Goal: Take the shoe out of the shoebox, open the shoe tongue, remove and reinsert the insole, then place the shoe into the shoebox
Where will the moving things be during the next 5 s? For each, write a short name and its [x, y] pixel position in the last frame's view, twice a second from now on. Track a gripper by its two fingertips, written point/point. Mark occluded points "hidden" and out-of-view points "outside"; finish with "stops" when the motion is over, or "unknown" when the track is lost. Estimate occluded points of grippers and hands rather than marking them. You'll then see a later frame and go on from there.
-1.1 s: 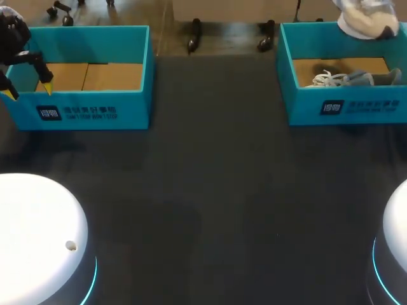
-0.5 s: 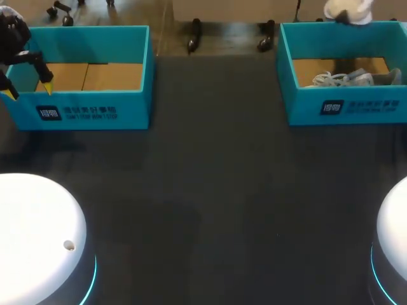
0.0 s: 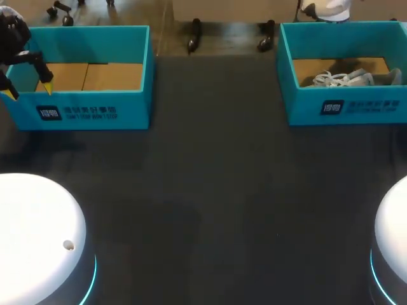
white and beige sneaker: [332, 3] [350, 3] [350, 6] [351, 10] [351, 17] [352, 24] [350, 30] [353, 34] [352, 35] [349, 36] [348, 39]
robot's right gripper: outside outside outside outside [401, 7]/[406, 6] [402, 8]/[406, 6] [400, 17]/[404, 16] [402, 25]/[406, 24] [402, 23]/[406, 22] [397, 24]/[401, 23] [397, 30]/[402, 29]

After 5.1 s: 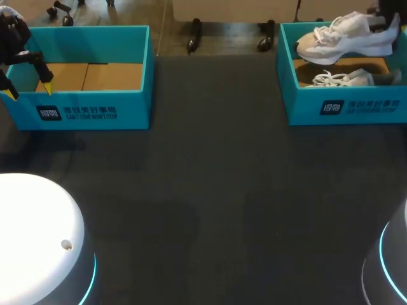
white and beige sneaker: [348, 39] [347, 47] [345, 50] [347, 53] [345, 57] [344, 60] stops
robot's right gripper: [398, 32]/[402, 31] [395, 41]/[399, 40] [392, 47]/[396, 46] [394, 49]/[398, 49] [391, 55]/[395, 54] [386, 60]/[390, 59] [387, 63]/[391, 62] [386, 63]/[390, 63] [386, 63]/[391, 63] [374, 56]/[401, 55] [375, 39]/[406, 39]

